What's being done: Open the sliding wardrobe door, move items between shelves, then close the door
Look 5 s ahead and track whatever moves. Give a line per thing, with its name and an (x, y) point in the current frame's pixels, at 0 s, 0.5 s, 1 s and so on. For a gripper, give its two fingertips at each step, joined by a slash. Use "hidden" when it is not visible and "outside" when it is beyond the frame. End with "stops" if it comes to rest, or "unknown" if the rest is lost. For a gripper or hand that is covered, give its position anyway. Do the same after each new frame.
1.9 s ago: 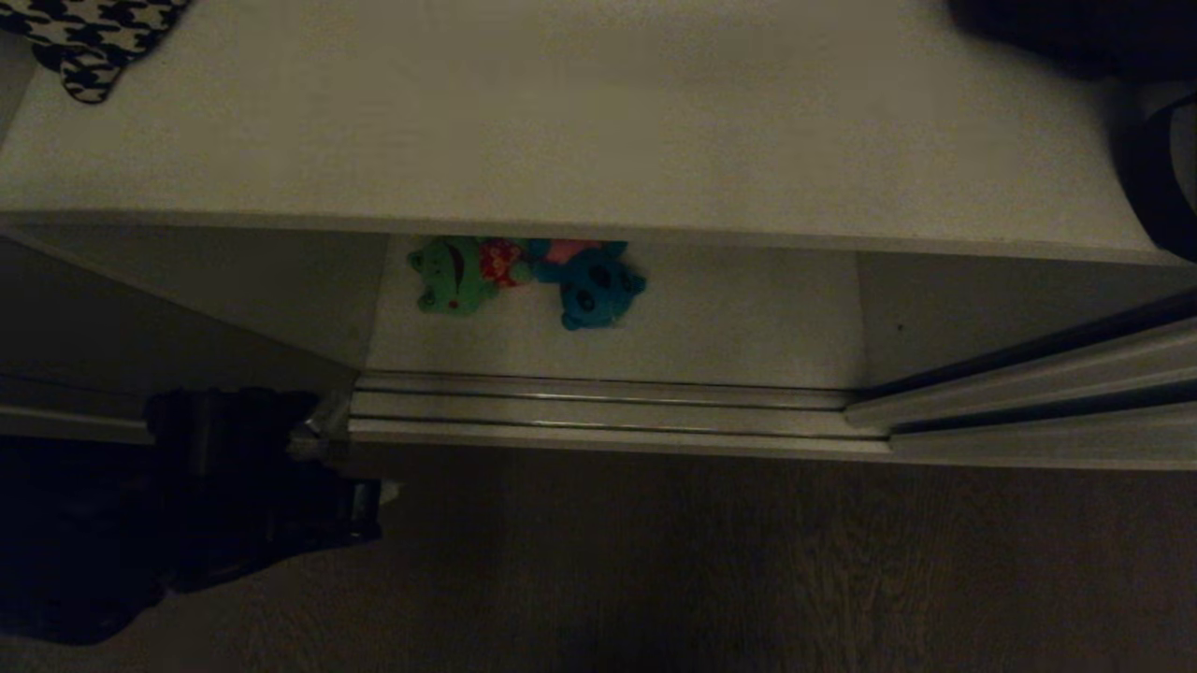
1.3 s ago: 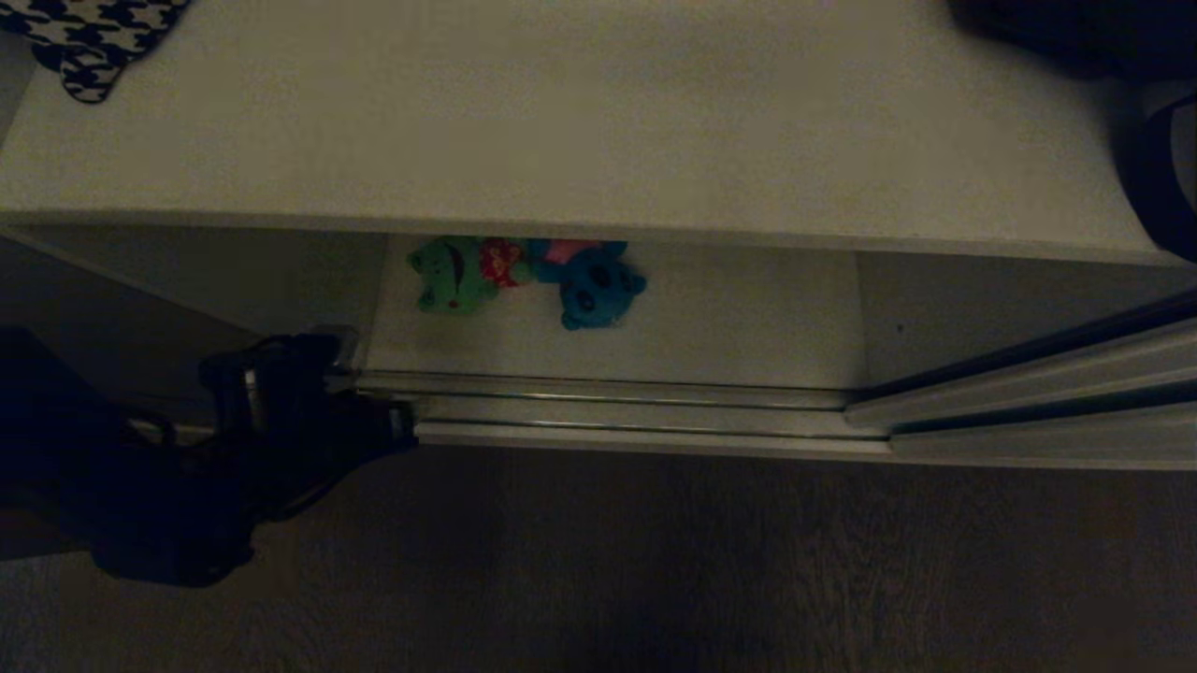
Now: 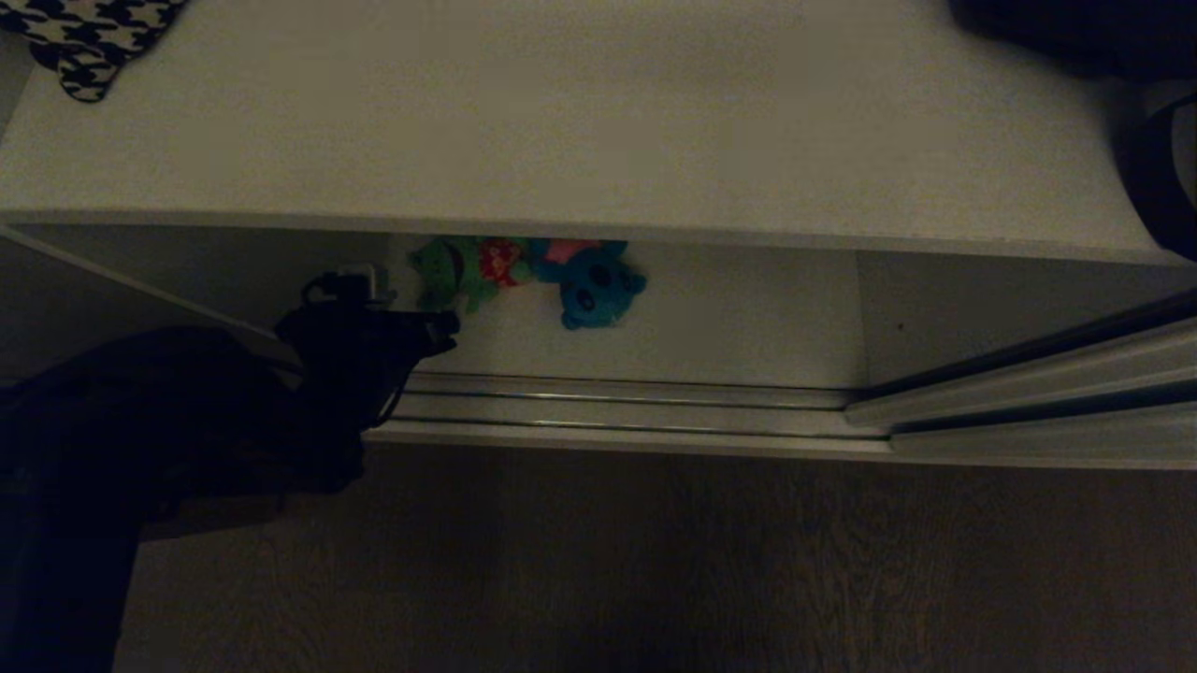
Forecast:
green frog plush with red shirt: (469, 267) (469, 266) (468, 266) (465, 267) (461, 284) (461, 313) (451, 348) (396, 367) (303, 426) (189, 514) (123, 617)
robot's left gripper: (395, 301)/(462, 300) (409, 302)/(474, 301) (418, 305)/(478, 304) (441, 303)/(455, 302) (440, 320)/(443, 320) (438, 347)/(440, 347) (410, 388)/(413, 388) (349, 419)/(352, 419) (241, 487)/(245, 487) (117, 591)/(123, 591) outside

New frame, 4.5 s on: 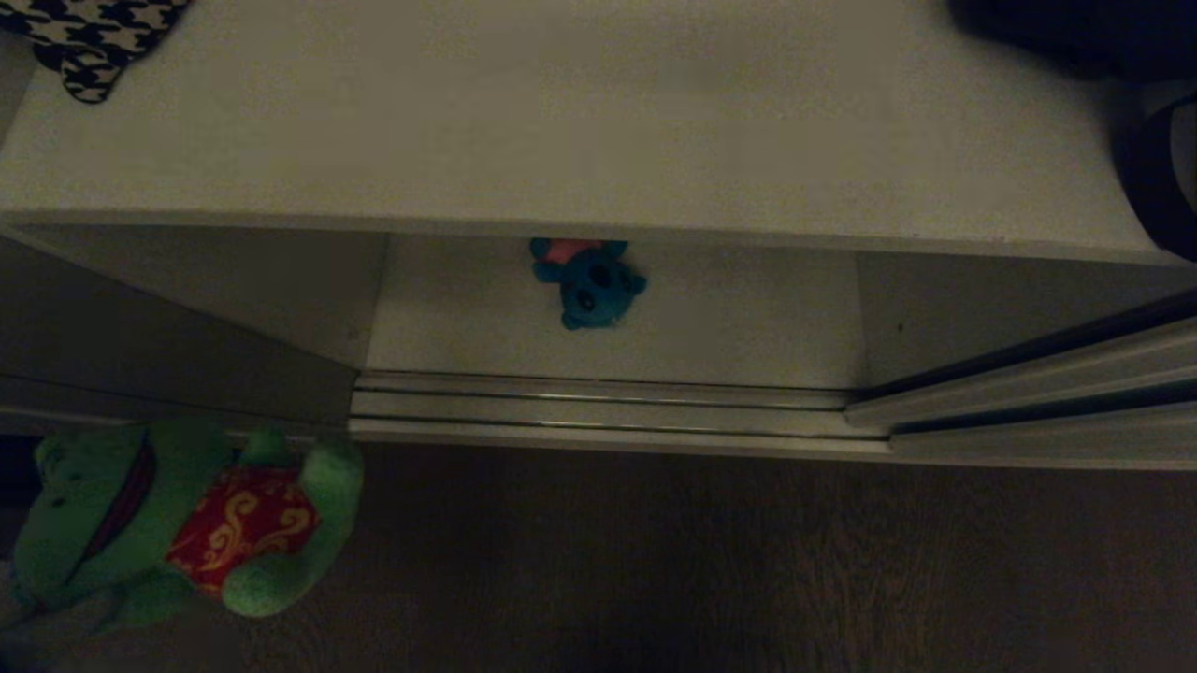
green frog plush with red shirt: (181, 520) (124, 618) (140, 639) stops
blue plush with pink belly: (587, 273) (587, 273) (587, 273) (587, 257) (586, 219) (585, 192) (587, 208) (589, 241) (591, 279) (593, 315) (594, 338)
robot's left gripper: (107, 596)/(113, 596) outside outside stops

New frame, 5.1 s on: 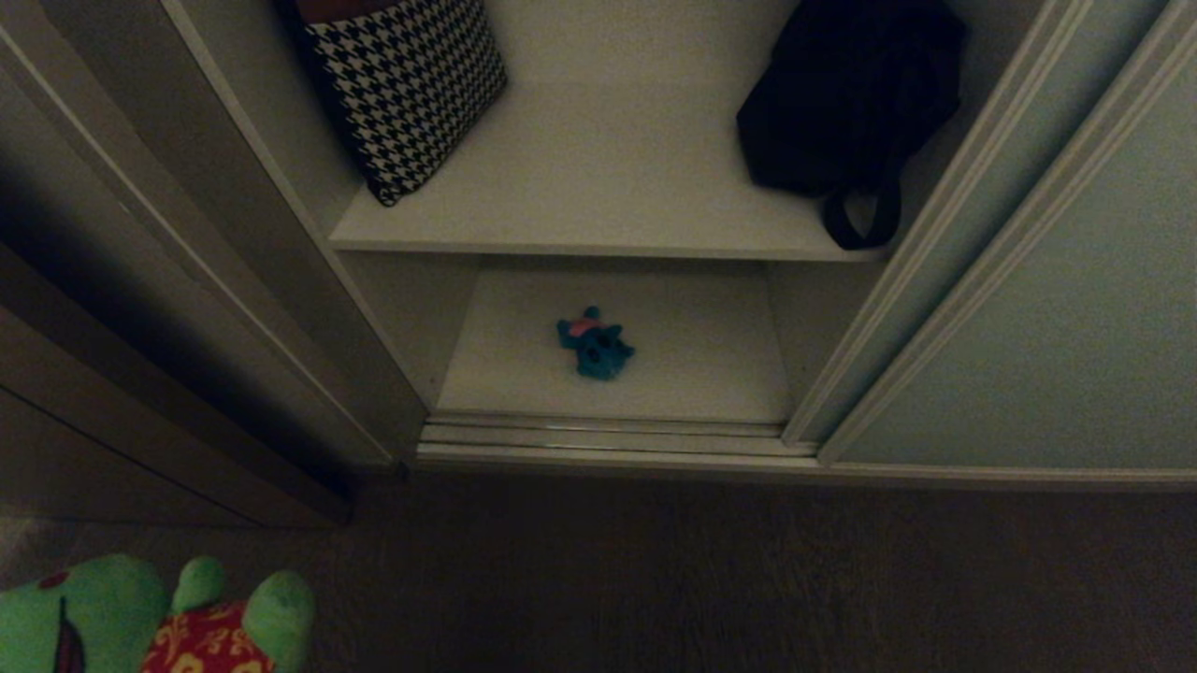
green frog plush with red shirt: (142, 645) (142, 645) (142, 645) (142, 645) (64, 620) (13, 549) (213, 222) (434, 167) (516, 218) (523, 223) (520, 227)
blue plush with pink belly: (595, 344) (595, 347) (595, 366) (595, 408) stops
robot's left gripper: outside outside outside outside outside outside (72, 222)/(76, 223) (379, 200)/(382, 201) (472, 242)/(475, 243) (473, 243)/(488, 244) (444, 217)/(502, 219)

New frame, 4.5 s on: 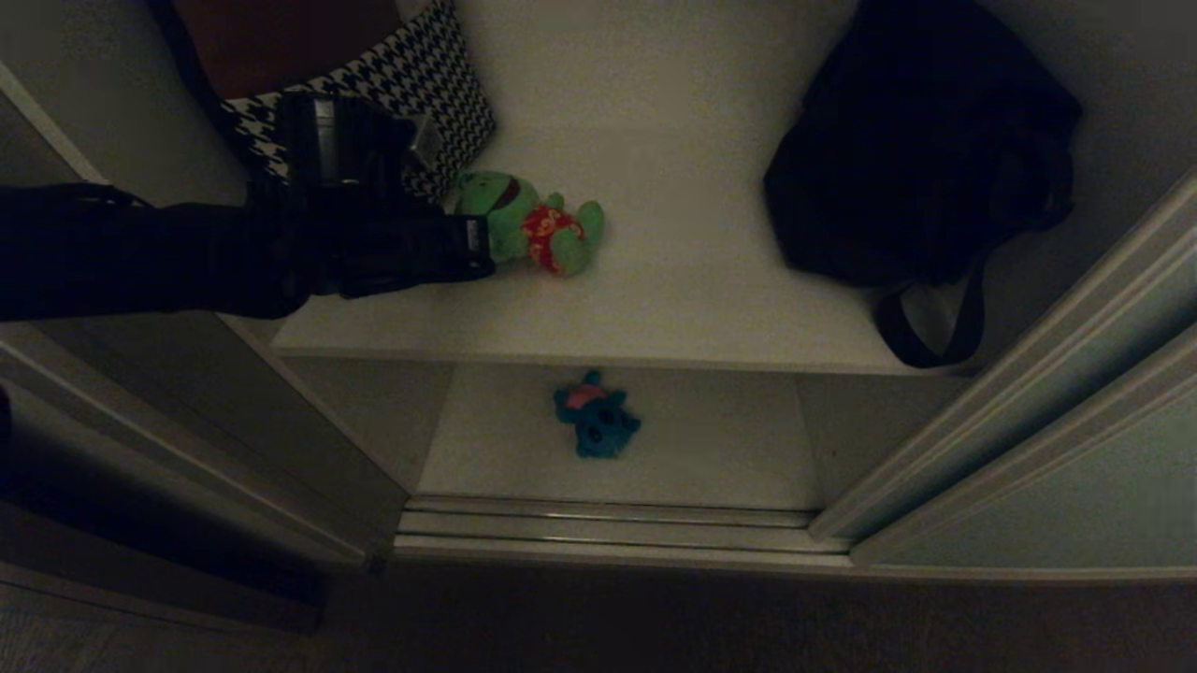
green frog plush with red shirt: (524, 222) (520, 227) (516, 232) (514, 234) (514, 234) (514, 234) (514, 234) (514, 234) (516, 227) (522, 203) (521, 178)
blue plush with pink belly: (597, 417) (597, 417) (597, 417) (597, 417) (597, 417) (597, 417) (597, 417) (597, 417) (597, 411) (597, 387) (596, 368)
robot's left gripper: (476, 245)/(486, 245) (447, 219)/(502, 221) (410, 236)/(488, 241) (344, 185)/(444, 186) (101, 185)/(242, 184) outside/(38, 650) outside outside stops

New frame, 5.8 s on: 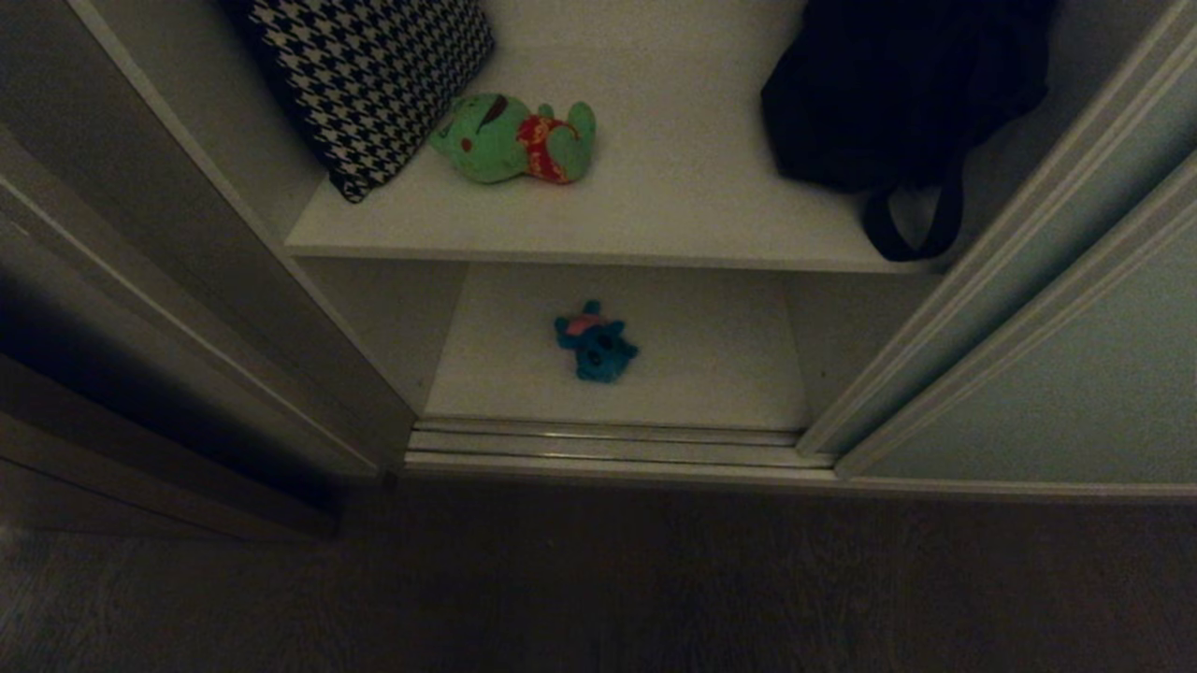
green frog plush with red shirt: (514, 140) (494, 77) (462, 7) hidden hidden hidden (408, 0) stops
blue plush with pink belly: (595, 342) (593, 310) (591, 273) (589, 244) (587, 222) (588, 251) (589, 271) stops
robot's left gripper: outside outside outside outside outside outside outside outside (245, 666)/(247, 666) (350, 589)/(351, 589) (442, 487)/(443, 487)

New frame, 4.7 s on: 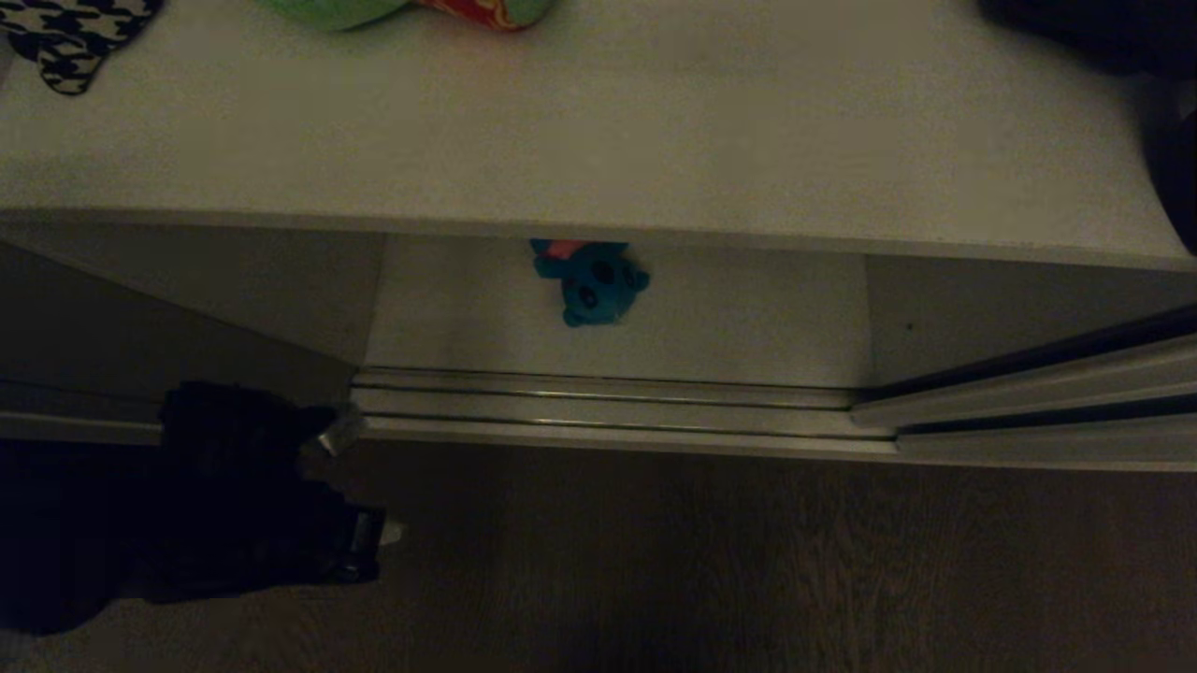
blue plush with pink belly: (589, 271) (589, 271) (589, 271) (589, 271) (589, 271) (589, 271) (590, 271) (592, 272) (593, 273) (576, 281) (554, 307)
robot's left gripper: (394, 538)/(395, 538) (463, 435)/(485, 435) (509, 377)/(557, 359) (526, 337)/(579, 307) (541, 319)/(591, 280) (561, 301)/(612, 265) (569, 307)/(620, 275) (578, 299)/(622, 280) (596, 300)/(609, 295) (582, 304)/(595, 299) (543, 337)/(560, 333)

